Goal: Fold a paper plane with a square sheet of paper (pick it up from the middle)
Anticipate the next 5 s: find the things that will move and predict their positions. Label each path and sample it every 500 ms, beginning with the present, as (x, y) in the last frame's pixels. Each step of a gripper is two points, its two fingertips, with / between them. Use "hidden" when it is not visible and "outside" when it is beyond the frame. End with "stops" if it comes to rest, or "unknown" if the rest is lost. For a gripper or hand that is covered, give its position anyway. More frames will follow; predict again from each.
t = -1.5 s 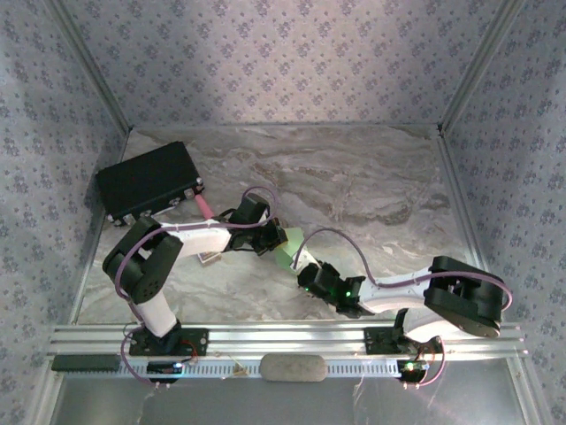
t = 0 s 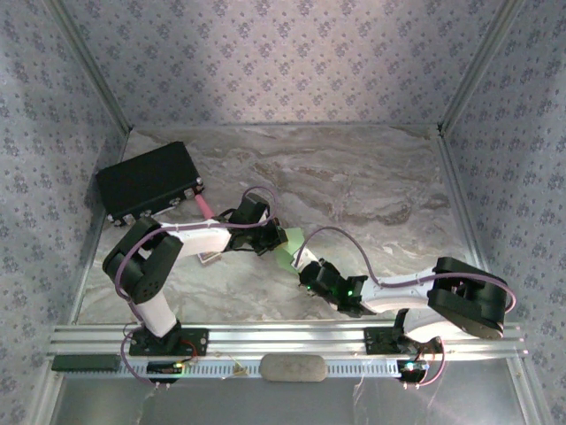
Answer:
robot's left gripper: (286, 241)/(286, 241) (280, 242)/(290, 235) (274, 233)/(286, 224) (274, 236)/(286, 227) (274, 236)/(285, 229) (281, 237)/(281, 237) (291, 245)/(291, 244) stops

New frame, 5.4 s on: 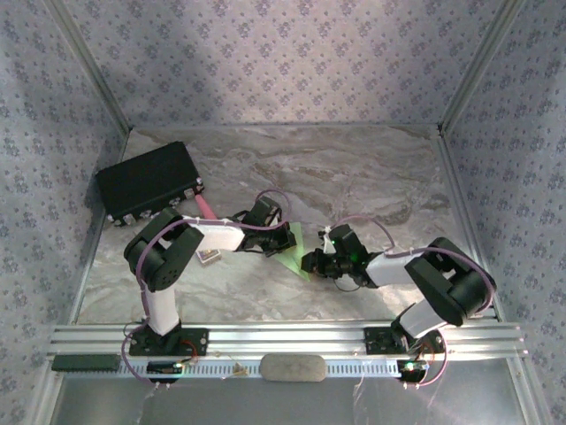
robot's right gripper: (300, 265)/(302, 266) (302, 268)/(304, 269) (305, 272)/(306, 272) (309, 277)/(310, 277) (310, 278)/(311, 279) (314, 280)/(315, 280) (298, 263)/(298, 263) (298, 268)/(299, 268) (302, 270)/(302, 270) (314, 281)/(314, 281) (310, 272)/(311, 272)

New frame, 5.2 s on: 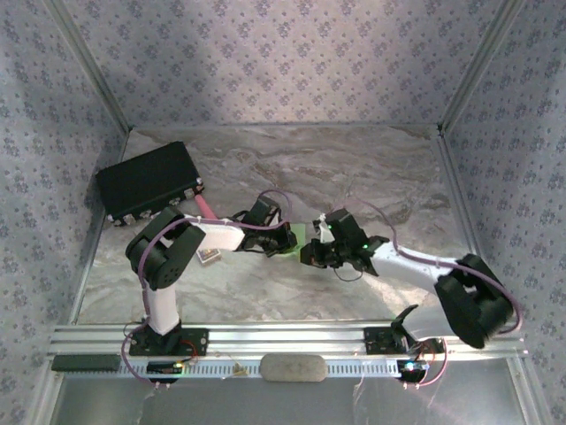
robot's right gripper: (299, 259)/(300, 259) (314, 270)/(318, 271) (303, 265)/(305, 266) (300, 276)/(302, 276) (309, 283)/(311, 283) (293, 268)/(295, 269) (303, 283)/(304, 283) (313, 273)/(314, 273) (296, 259)/(297, 259) (298, 266)/(299, 266) (299, 267)/(299, 267)

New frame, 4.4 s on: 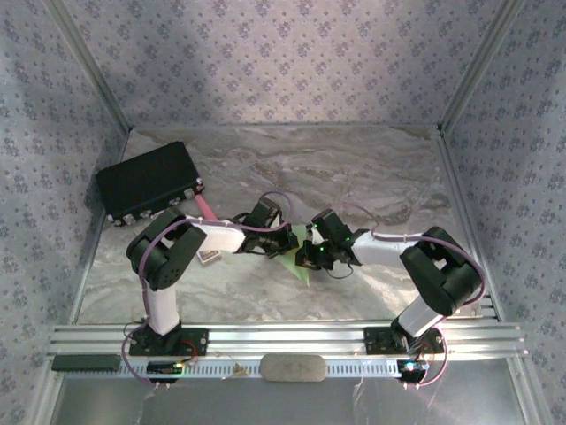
robot's left gripper: (297, 247)/(297, 247) (295, 246)/(296, 245) (299, 247)/(299, 247) (298, 249)/(298, 249) (288, 234)/(288, 234) (276, 224)/(277, 224) (295, 240)/(297, 240) (296, 246)/(296, 246) stops
robot's right gripper: (296, 263)/(297, 264) (299, 267)/(299, 267) (300, 267)/(300, 267) (301, 268)/(301, 268) (301, 268)/(301, 268) (302, 269)/(302, 269) (303, 270)/(304, 270) (299, 259)/(299, 259) (300, 266)/(301, 266) (312, 284)/(313, 284) (317, 277)/(322, 279)

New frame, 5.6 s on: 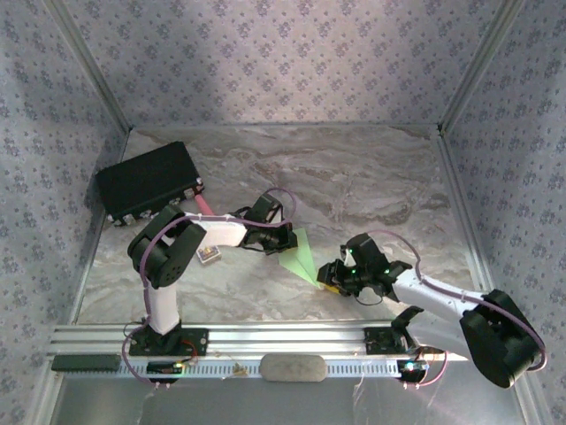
light green folded paper: (296, 255) (296, 255) (296, 255) (296, 255) (297, 255) (297, 255) (297, 255) (297, 254) (297, 254) (307, 249) (328, 230)
robot's left gripper: (296, 246)/(296, 246) (295, 246)/(295, 246) (295, 246)/(295, 246) (295, 246)/(295, 246) (295, 246)/(295, 245) (295, 245)/(295, 245) (295, 245)/(297, 244) (295, 245)/(297, 244) (295, 244)/(297, 243) (286, 234)/(296, 229) (264, 222)/(277, 217)
robot's right gripper: (317, 280)/(325, 285) (315, 283)/(323, 288) (315, 283)/(322, 288) (314, 281)/(321, 287) (312, 274)/(319, 280) (312, 266)/(320, 270) (311, 268)/(318, 271) (308, 268)/(314, 270) (310, 267)/(312, 268) (319, 262)/(320, 263) (344, 237)/(346, 237)

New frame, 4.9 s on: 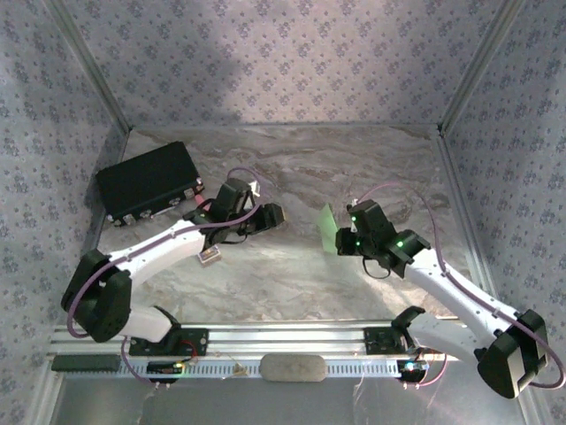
light green folded paper: (328, 230) hidden (318, 233) (310, 245) (306, 253) stops
robot's left gripper: (270, 221)/(282, 217) (233, 221)/(249, 213) (226, 224)/(240, 215) (210, 224)/(225, 213) (222, 228)/(234, 219) (244, 233)/(251, 228) (277, 236)/(280, 234) (300, 242)/(302, 241) (296, 246)/(297, 246) stops
robot's right gripper: (339, 239)/(341, 239) (344, 240)/(344, 240) (320, 237)/(320, 237) (297, 262)/(302, 257) (314, 253)/(319, 253) (303, 267)/(304, 267) (300, 256)/(304, 258) (322, 254)/(327, 258) (319, 252)/(328, 259) (320, 250)/(328, 257) (317, 232)/(326, 238)

